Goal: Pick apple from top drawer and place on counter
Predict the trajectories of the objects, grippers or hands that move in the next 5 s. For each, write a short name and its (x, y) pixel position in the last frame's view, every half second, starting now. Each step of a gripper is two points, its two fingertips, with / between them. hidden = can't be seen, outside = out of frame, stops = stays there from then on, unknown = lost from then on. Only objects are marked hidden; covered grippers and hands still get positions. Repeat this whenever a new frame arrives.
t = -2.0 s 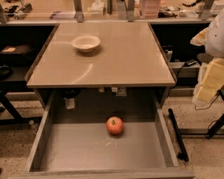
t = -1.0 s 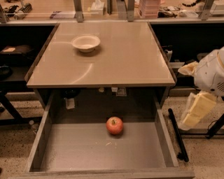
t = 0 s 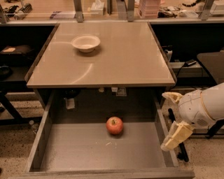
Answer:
yellow padded gripper: (162, 95)/(163, 149) (154, 101)/(150, 150) (147, 106)/(139, 148) (141, 108)/(131, 147) (134, 109)/(124, 146) (127, 107)/(117, 146) (120, 106)/(111, 145) (118, 107)/(110, 145) (116, 107)/(109, 145) (115, 109)/(108, 144) (114, 112)/(109, 140)

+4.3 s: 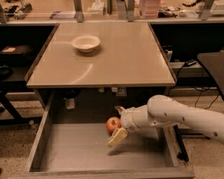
red apple: (115, 126) (115, 126) (114, 126) (114, 126) (114, 126) (117, 122) (131, 107) (142, 94) (140, 84) (135, 67) (128, 52)
yellow padded gripper: (115, 107)/(108, 145) (114, 111)/(108, 142) (114, 115)/(109, 138) (113, 117)/(109, 135) (113, 116)/(109, 135) (116, 112)/(113, 132) (131, 95)/(126, 117) (142, 83)/(137, 106) (140, 72)/(135, 95) (134, 55)/(130, 77) (128, 42)/(124, 63)

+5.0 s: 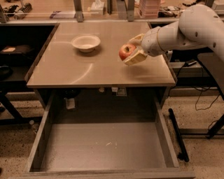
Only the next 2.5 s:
red apple: (128, 52) (126, 52) (124, 52) (123, 52) (123, 52) (124, 51)
yellow padded gripper: (128, 42)/(124, 63) (126, 43)/(121, 62) (125, 43)/(119, 61) (124, 44)/(118, 60) (124, 44)/(118, 60) (127, 40)/(118, 62)

